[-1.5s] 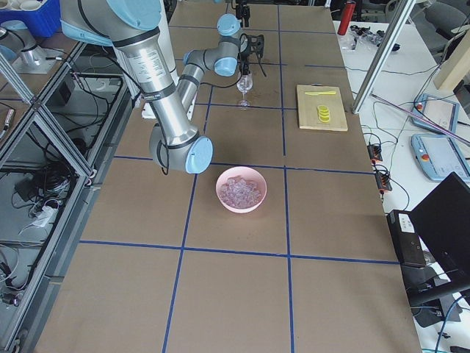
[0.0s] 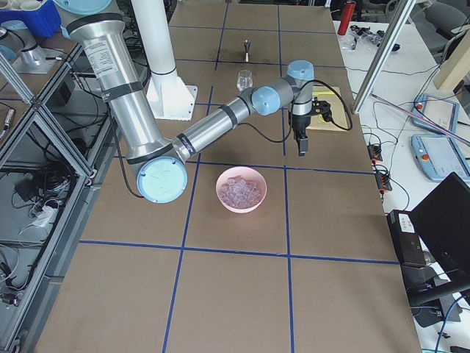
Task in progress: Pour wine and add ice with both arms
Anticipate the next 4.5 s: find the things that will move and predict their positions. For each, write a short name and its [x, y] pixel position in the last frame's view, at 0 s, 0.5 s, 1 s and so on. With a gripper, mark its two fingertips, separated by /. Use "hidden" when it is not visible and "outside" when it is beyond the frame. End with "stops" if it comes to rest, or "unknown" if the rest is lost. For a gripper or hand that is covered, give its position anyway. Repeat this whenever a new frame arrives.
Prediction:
robot's left gripper: outside outside outside/[266, 0] outside/[263, 1] outside/[262, 2] outside/[262, 2] outside/[262, 2] outside/[265, 2] outside outside
robot's right gripper: [296, 141]/[301, 157] [305, 178]/[312, 199] [290, 215]/[294, 240] [274, 234]/[276, 262] [275, 223]/[273, 251] stops

